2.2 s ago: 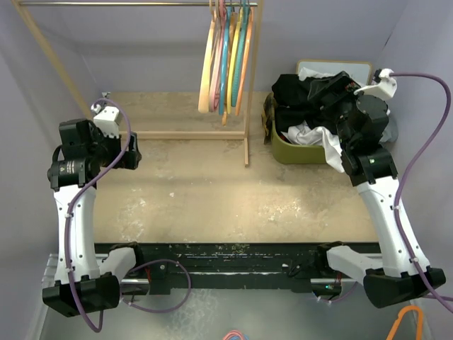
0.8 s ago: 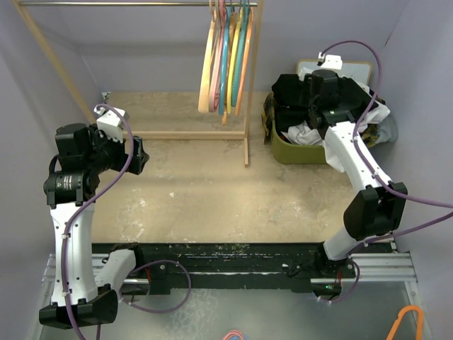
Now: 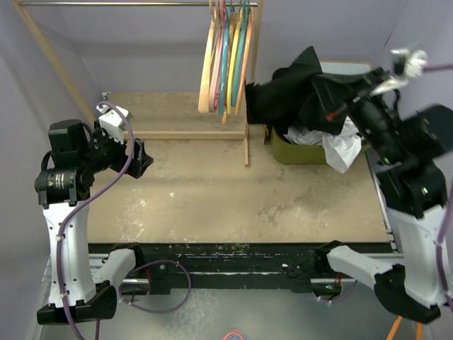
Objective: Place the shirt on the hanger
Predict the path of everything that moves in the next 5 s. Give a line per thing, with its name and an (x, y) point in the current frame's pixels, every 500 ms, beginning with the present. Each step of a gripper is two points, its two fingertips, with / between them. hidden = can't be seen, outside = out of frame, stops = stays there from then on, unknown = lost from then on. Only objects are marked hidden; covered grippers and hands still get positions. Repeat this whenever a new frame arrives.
black shirt: (297, 98) (269, 157) (217, 180) (210, 196) (210, 196) (210, 196) (211, 195) (213, 185) (210, 177) (204, 174) (203, 174)
cream hanger: (208, 60) (208, 60) (208, 60) (212, 59) (225, 51) (222, 50) (223, 54) (217, 58) (213, 60) (207, 58) (201, 55)
beige hanger: (214, 59) (214, 59) (214, 59) (216, 59) (226, 52) (225, 52) (226, 55) (220, 58) (217, 59) (211, 57) (206, 54)
robot's left gripper: (127, 145)/(152, 158) (145, 154)/(163, 178) (110, 143)/(138, 165) (120, 170)/(141, 195) (128, 182)/(137, 209) (159, 182)/(152, 208) (170, 196)/(160, 213) (165, 190)/(165, 190) (159, 175)/(159, 175) (157, 170)/(157, 170) (151, 171)/(151, 171)
robot's right gripper: (308, 71)/(308, 71) (238, 171)/(238, 171) (169, 165)/(169, 165) (162, 140)/(178, 120) (207, 181)/(227, 162) (215, 222)/(234, 205) (220, 227)/(238, 212) (212, 234)/(228, 216) (215, 218)/(215, 218) (218, 126)/(218, 126) (220, 167)/(241, 156)

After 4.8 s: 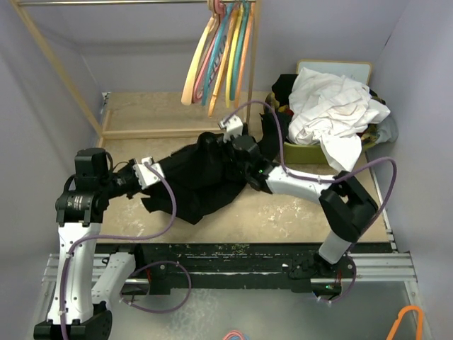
black shirt: (202, 174) (205, 174) (204, 174) (201, 173) (188, 177) (160, 165) (164, 185) (167, 181) stops
cream hanger: (200, 55) (204, 55) (212, 56) (217, 55) stops
beige hanger: (205, 54) (209, 55) (217, 55) (222, 55) stops
robot's left gripper: (153, 174)/(153, 174) (150, 168)/(150, 168) (150, 168)/(150, 168) (148, 167)/(148, 167) (113, 146)/(113, 146) (104, 132)/(104, 132) (150, 166)/(150, 166) (136, 142)/(145, 145) (111, 133)/(137, 141) (134, 152)/(157, 155) (128, 155)/(153, 154)
robot's right gripper: (208, 146)/(230, 136) (209, 214)/(223, 192) (196, 212)/(205, 190) (194, 192)/(194, 192) (187, 148)/(187, 148) (194, 141)/(194, 141) (196, 168)/(196, 168) (200, 149)/(211, 145) (221, 169)/(240, 160) (235, 120)/(249, 109) (196, 53)/(213, 49)

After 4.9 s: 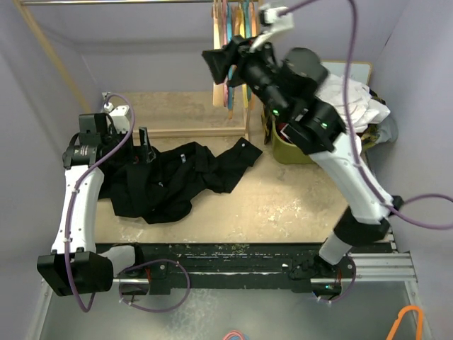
cream hanger: (217, 55) (219, 54) (220, 53) (223, 49) (223, 47) (229, 43) (219, 40) (213, 99) (223, 152) (228, 171) (229, 171)
beige hanger: (222, 55) (223, 54) (224, 53) (226, 50) (228, 48) (231, 69) (242, 156) (240, 184) stops
robot's left gripper: (130, 155)/(154, 155) (126, 155)/(151, 154) (126, 156)/(151, 155) (126, 156)/(151, 155) (128, 158)/(153, 157) (130, 160)/(154, 160) (130, 160)/(154, 160) (137, 163)/(161, 165) (148, 168)/(162, 170) (157, 168)/(174, 171) (157, 170)/(169, 172)
robot's right gripper: (204, 51)/(221, 46) (194, 64)/(211, 61) (204, 63)/(226, 60) (215, 62)/(228, 60) (221, 61)/(226, 60) (237, 44)/(243, 42) (223, 46)/(229, 44) (233, 107)/(237, 105) (254, 160)/(257, 157) (251, 175)/(255, 173) (252, 175)/(255, 172)

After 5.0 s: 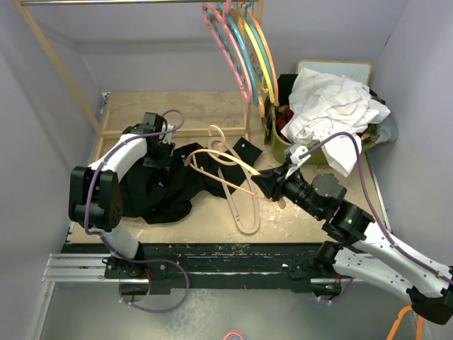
cream hanger: (229, 171) (221, 172) (219, 174) (219, 176) (217, 175) (206, 169) (191, 158) (179, 158) (170, 165) stops
robot's left gripper: (157, 170)/(168, 172) (157, 159)/(157, 159) (158, 167)/(162, 168) (158, 172)/(167, 173) (161, 174)/(161, 174) (151, 142)/(151, 142) (149, 146)/(149, 146) (157, 152)/(158, 152) (158, 166)/(165, 172) (141, 142)/(150, 161) (147, 140)/(152, 154)
robot's right gripper: (252, 175)/(255, 172) (243, 175)/(247, 172) (240, 176)/(244, 173) (242, 178)/(245, 176) (241, 179)/(244, 176) (226, 172)/(229, 169) (216, 162)/(218, 159) (196, 159)/(199, 157) (186, 164)/(188, 162) (190, 167)/(192, 166) (190, 167)/(192, 165)

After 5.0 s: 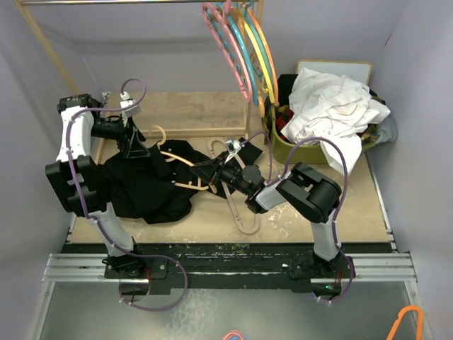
cream hanger: (170, 169) (171, 167) (166, 167) (165, 153) (166, 148) (167, 148) (166, 150) (167, 156) (167, 159) stops
robot's left gripper: (147, 139)/(152, 154) (158, 148)/(160, 160) (160, 162)/(160, 162) (155, 146)/(156, 148) (153, 145)/(153, 146) (153, 146)/(154, 148) (152, 149)/(152, 150) (148, 158)/(149, 160) stops
robot's right gripper: (190, 167)/(192, 165) (191, 165)/(192, 163) (196, 158)/(197, 157) (206, 150)/(213, 140) (217, 164)/(227, 151) (202, 160)/(213, 152) (202, 165)/(202, 165) (225, 150)/(225, 150) (227, 149)/(227, 149) (226, 146)/(226, 146) (230, 145)/(230, 145)

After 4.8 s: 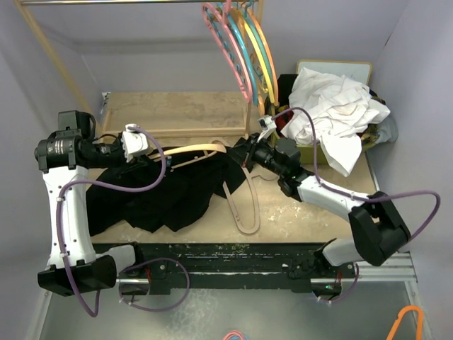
black shirt: (163, 186) (166, 181) (167, 177) (168, 179) (166, 186) (164, 190) (165, 189) (167, 191) stops
cream hanger: (168, 160) (171, 160) (168, 149) (171, 150) (177, 164) (179, 172) (182, 169) (188, 169) (190, 174) stops
robot's left gripper: (145, 159)/(146, 161) (150, 159)/(150, 161) (149, 144)/(150, 146) (155, 147)/(156, 148) (163, 165)/(163, 167) (165, 169)/(165, 171) (168, 167)/(168, 168) (177, 165)/(177, 167) (182, 168)/(182, 170) (178, 170)/(178, 172) (159, 142)/(165, 170)
robot's right gripper: (227, 150)/(227, 150) (234, 137)/(234, 137) (193, 160)/(193, 160) (184, 187)/(192, 168) (235, 173)/(248, 153) (219, 172)/(221, 153) (213, 170)/(213, 166) (198, 169)/(198, 166) (206, 177)/(206, 173) (205, 183)/(205, 181) (215, 185)/(215, 182)

